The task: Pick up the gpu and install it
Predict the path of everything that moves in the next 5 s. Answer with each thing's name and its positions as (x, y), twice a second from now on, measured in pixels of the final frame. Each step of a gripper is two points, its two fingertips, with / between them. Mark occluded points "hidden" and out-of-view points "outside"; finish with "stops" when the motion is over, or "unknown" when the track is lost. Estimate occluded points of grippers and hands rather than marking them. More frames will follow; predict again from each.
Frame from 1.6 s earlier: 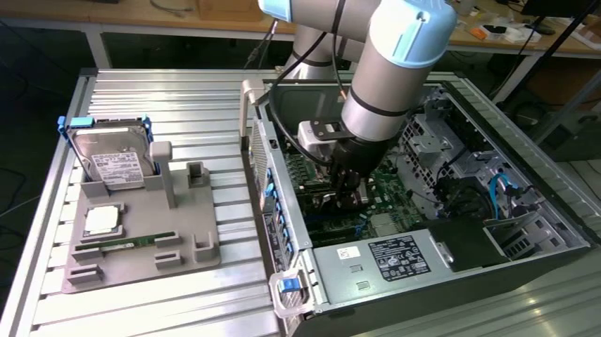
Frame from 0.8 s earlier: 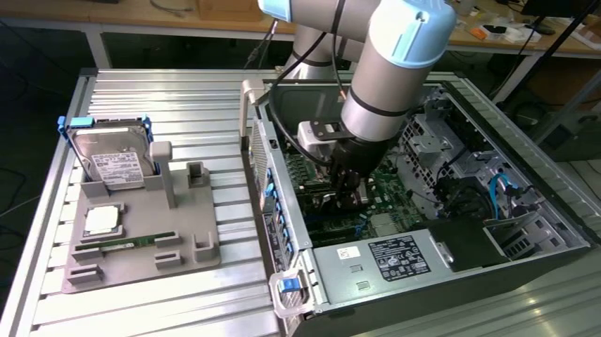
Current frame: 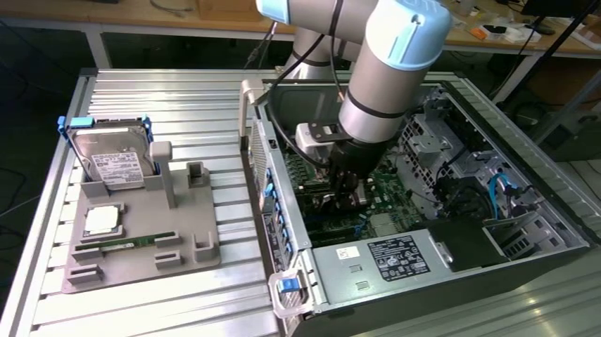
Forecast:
gripper: (330, 199)/(333, 207) (330, 199)/(333, 208) (330, 199)/(333, 207) (330, 199)/(333, 208) (329, 198)/(333, 209) (329, 198)/(333, 209) (330, 196)/(334, 207) (330, 194)/(334, 205) (331, 191)/(335, 202) (331, 188)/(335, 199) (331, 185)/(335, 196)

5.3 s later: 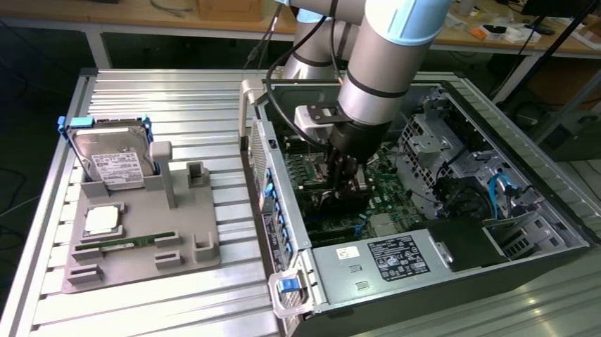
gripper: (330, 184)/(335, 195) (330, 184)/(334, 195) (329, 184)/(333, 195) (329, 186)/(334, 197) (329, 186)/(334, 197) (328, 182)/(335, 201) (327, 175)/(338, 203) (328, 168)/(341, 199) (329, 172)/(339, 196) (331, 179)/(336, 191) (333, 184)/(334, 185)

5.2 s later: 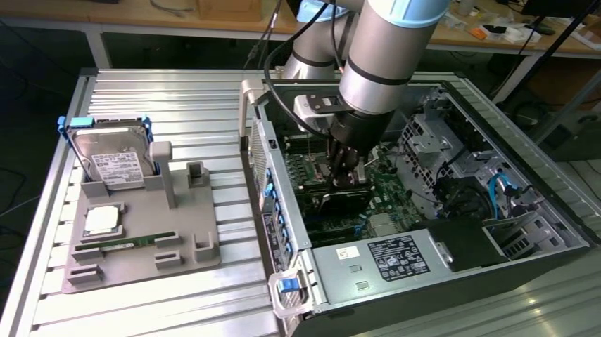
gripper: (333, 185)/(334, 185) (333, 185)/(333, 185) (323, 185)/(323, 186) (315, 187)/(315, 187) (314, 190)/(314, 190) (314, 190)/(314, 190) (314, 189)/(314, 189) (315, 186)/(315, 186) (314, 184)/(314, 184) (306, 186)/(306, 186) (305, 183)/(305, 183)

